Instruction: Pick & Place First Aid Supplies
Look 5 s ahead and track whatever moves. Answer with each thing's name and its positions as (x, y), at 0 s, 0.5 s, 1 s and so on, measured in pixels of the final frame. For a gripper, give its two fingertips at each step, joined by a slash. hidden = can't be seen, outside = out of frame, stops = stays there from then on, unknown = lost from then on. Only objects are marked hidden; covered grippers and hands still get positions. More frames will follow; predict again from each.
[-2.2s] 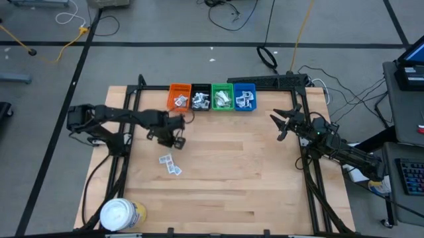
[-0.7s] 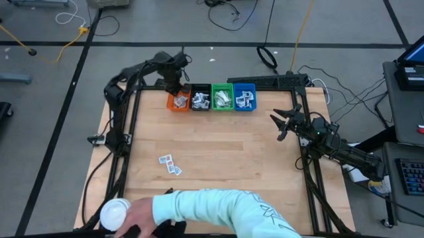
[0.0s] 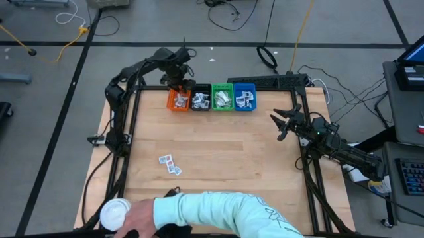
small white first aid packet: (165, 159) (165, 159) (165, 159) (165, 159) (165, 159) (165, 159) (164, 159) hidden (165, 128) (174, 107) (178, 95)
robot's left gripper: (179, 93)/(185, 94) (185, 97)/(189, 102) (178, 114)/(182, 120) (170, 134)/(173, 141) (165, 151)/(170, 157) (159, 155)/(164, 160) (161, 158)/(161, 158) (163, 150)/(163, 150) (164, 134)/(164, 134) (170, 111)/(170, 111) (175, 96)/(175, 96)

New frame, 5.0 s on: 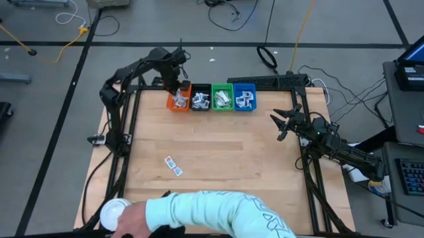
small white first aid packet: (170, 162) (170, 162) (170, 162) (170, 162) (170, 162) (170, 162) (170, 162) (169, 159) (167, 152) (166, 140) (170, 115)
robot's left gripper: (175, 96)/(175, 96) (174, 95)/(179, 96) (174, 96)/(182, 98) (174, 123)/(183, 124) (164, 146)/(173, 148) (167, 156)/(176, 158) (168, 161)/(175, 162) (171, 161)/(171, 161) (169, 151)/(169, 151) (166, 140)/(166, 140) (168, 116)/(168, 116)

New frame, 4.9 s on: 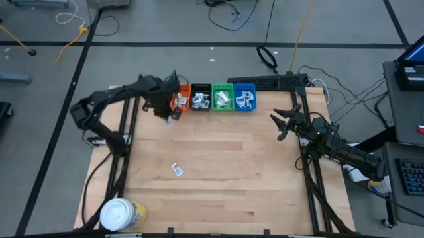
small white first aid packet: (168, 120) (176, 95) (178, 97) (179, 98) hidden (179, 99) stops
robot's left gripper: (166, 122)/(166, 122) (174, 96)/(174, 96) (173, 92)/(175, 93) (174, 92)/(178, 93) (182, 98)/(183, 102) (185, 129)/(184, 133) (180, 154)/(178, 159) (176, 162)/(175, 167) (178, 164)/(177, 171) (178, 165)/(176, 171) (177, 169)/(177, 169)

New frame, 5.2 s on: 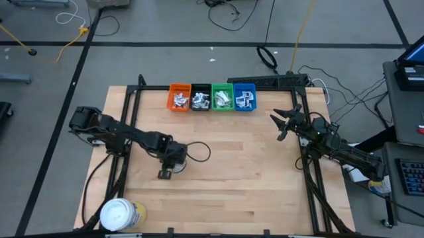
small white first aid packet: (176, 166) (174, 145) hidden hidden (179, 95) (180, 99) stops
robot's left gripper: (176, 168)/(176, 168) (172, 150)/(172, 150) (166, 134)/(166, 134) (170, 108)/(170, 108) (175, 95)/(175, 95) (178, 98)/(178, 98) (176, 95)/(185, 98) (184, 91)/(194, 96) (168, 93)/(176, 102) (160, 100)/(166, 110) (155, 101)/(162, 111)

